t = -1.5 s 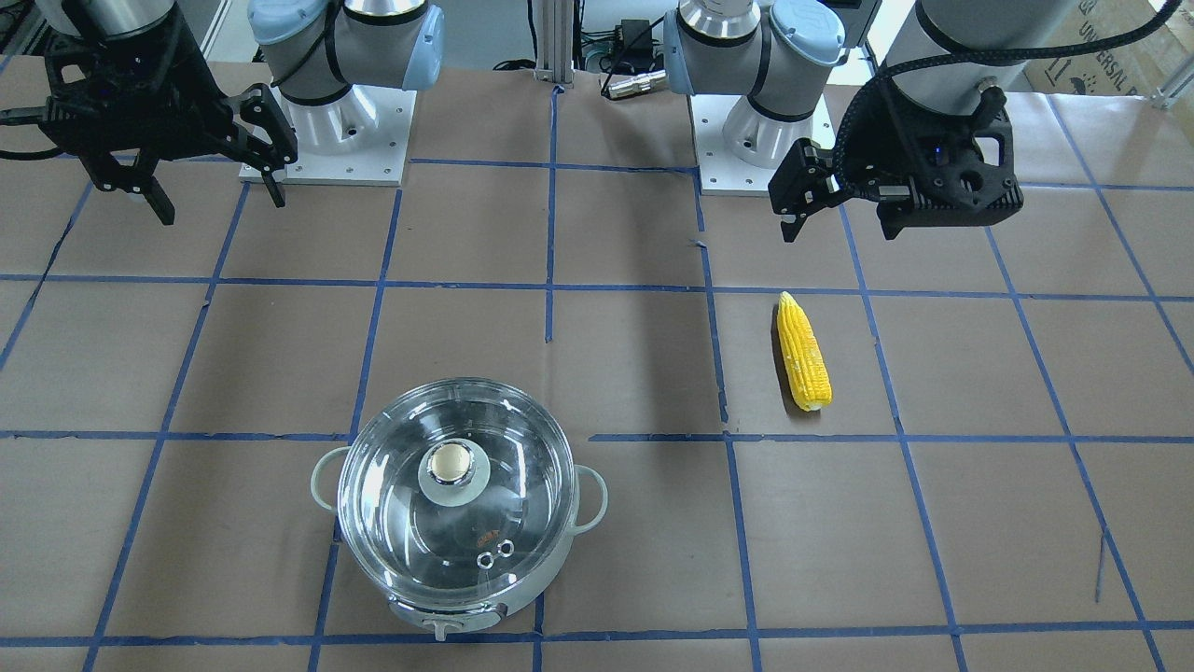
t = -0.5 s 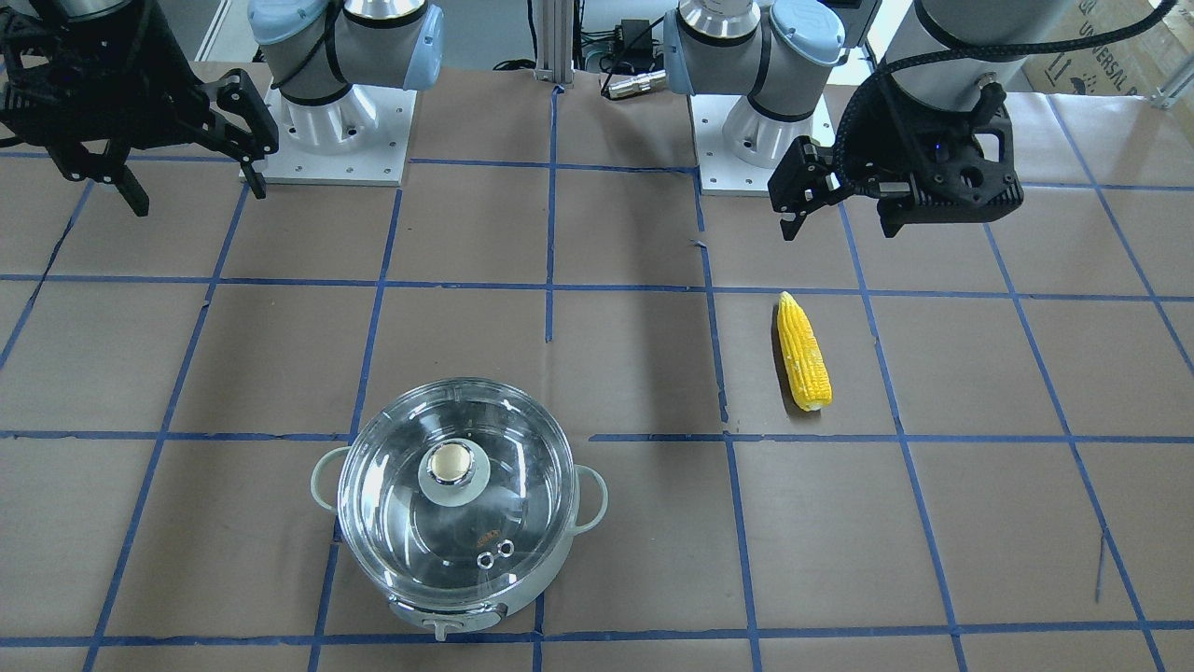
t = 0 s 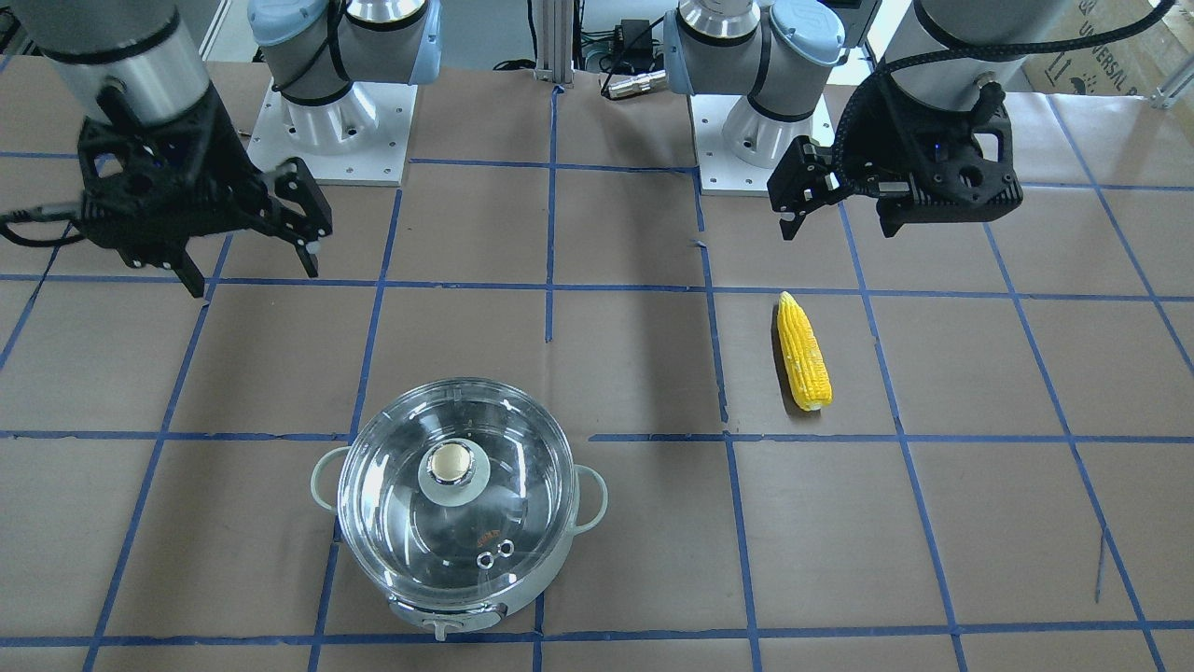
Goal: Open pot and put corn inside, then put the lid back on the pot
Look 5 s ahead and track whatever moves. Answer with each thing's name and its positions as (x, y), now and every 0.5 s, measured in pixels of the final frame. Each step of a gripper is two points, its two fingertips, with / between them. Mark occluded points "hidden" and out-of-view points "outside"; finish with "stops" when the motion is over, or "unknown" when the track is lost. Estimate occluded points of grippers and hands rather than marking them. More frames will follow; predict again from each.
robot's right gripper: (313, 281)/(209, 298) (358, 423)/(258, 431) (431, 474)/(334, 474) (470, 470)/(378, 470) (477, 469)/(388, 469) (476, 475)/(389, 475) (488, 472)/(404, 474) (484, 473)/(415, 475) (482, 474)/(423, 475) stops

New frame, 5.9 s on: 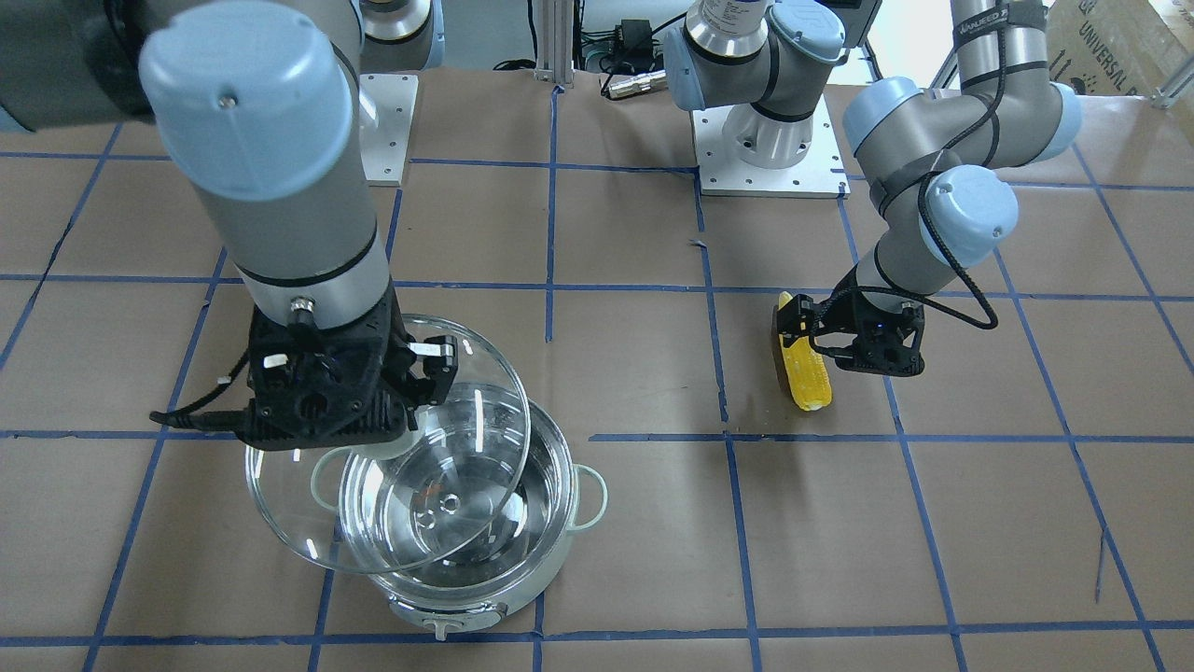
glass pot lid: (388, 442) (351, 351) (313, 259) (301, 218) (296, 196) (292, 211) (288, 222) (284, 221) (282, 222) (288, 264) (298, 329)
yellow corn cob: (802, 353) (804, 356) (806, 360) (754, 388) (685, 426) (589, 480) (509, 520) (485, 515) (466, 510) stops
robot's left gripper: (851, 348)/(787, 341) (834, 367)/(776, 360) (817, 366)/(790, 364) (799, 394)/(770, 391) (698, 434)/(669, 431) (596, 468)/(572, 466) (522, 505)/(501, 504) (507, 511)/(486, 510) (533, 508)/(452, 502) (619, 490)/(533, 486) (784, 378)/(699, 376)
robot's right gripper: (409, 421)/(351, 426) (355, 308)/(293, 313) (333, 219)/(270, 224) (295, 177)/(237, 179) (310, 173)/(259, 176) (317, 193)/(267, 195) (299, 201)/(248, 201) (296, 198)/(244, 197) (296, 198)/(244, 197) (298, 234)/(246, 235) (312, 304)/(260, 306)

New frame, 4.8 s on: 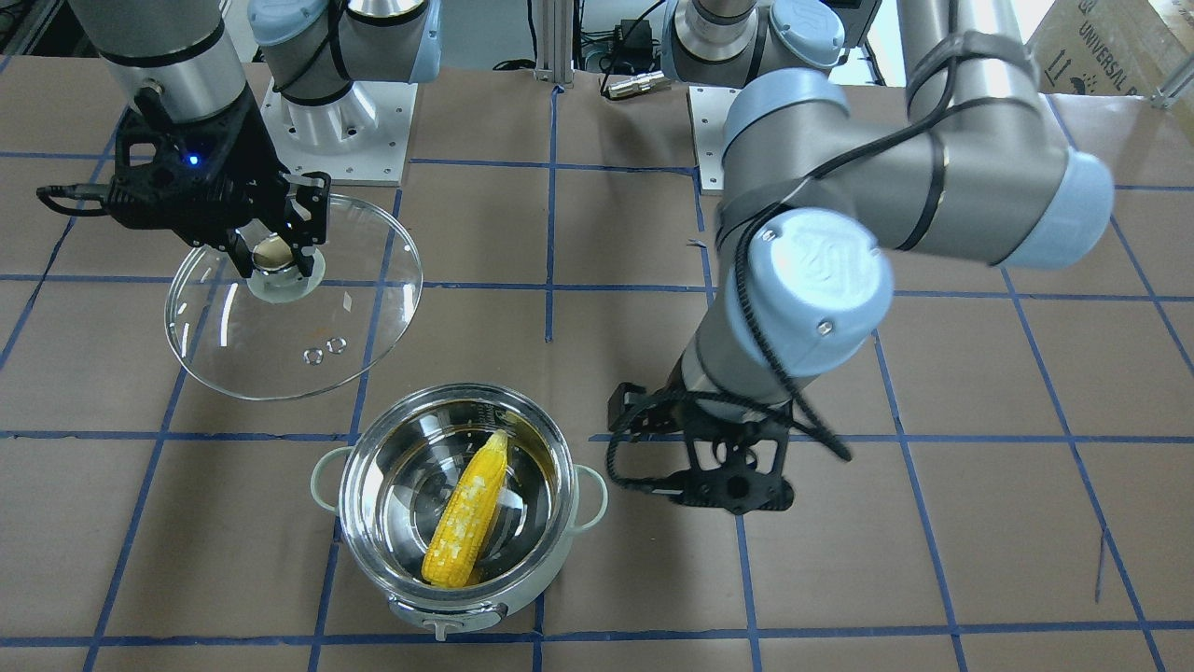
glass pot lid: (293, 297) (306, 380) (344, 418) (385, 450) (426, 483) (439, 488) (449, 489) stops
robot's left gripper: (722, 436)/(637, 432) (840, 280)/(754, 282) (864, 226)/(775, 229) (893, 217)/(805, 221) stops
robot's right gripper: (306, 274)/(255, 276) (319, 354)/(266, 356) (379, 416)/(327, 418) (428, 453)/(378, 455) (448, 474)/(399, 475) (463, 478)/(414, 479) (472, 477)/(423, 477) (474, 475)/(425, 475) (474, 473)/(426, 473) (487, 470)/(416, 471) (469, 469)/(377, 468)

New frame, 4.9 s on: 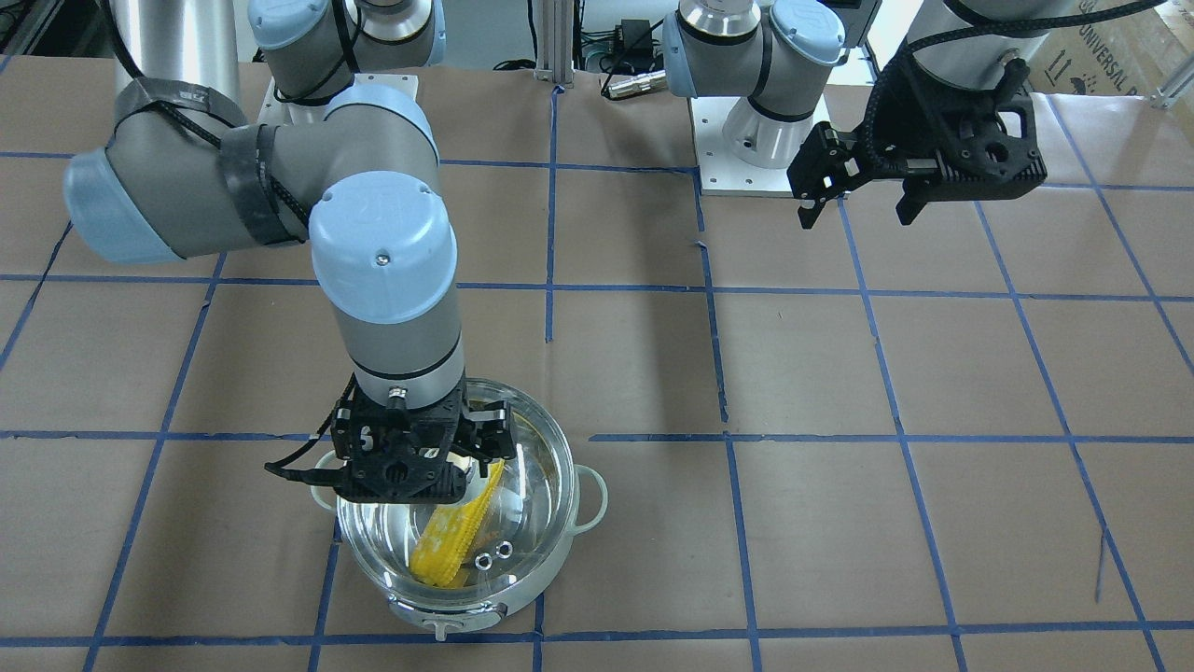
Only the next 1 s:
robot's right gripper: (477, 469)/(386, 468) (344, 415)/(243, 401) (268, 261)/(165, 249)

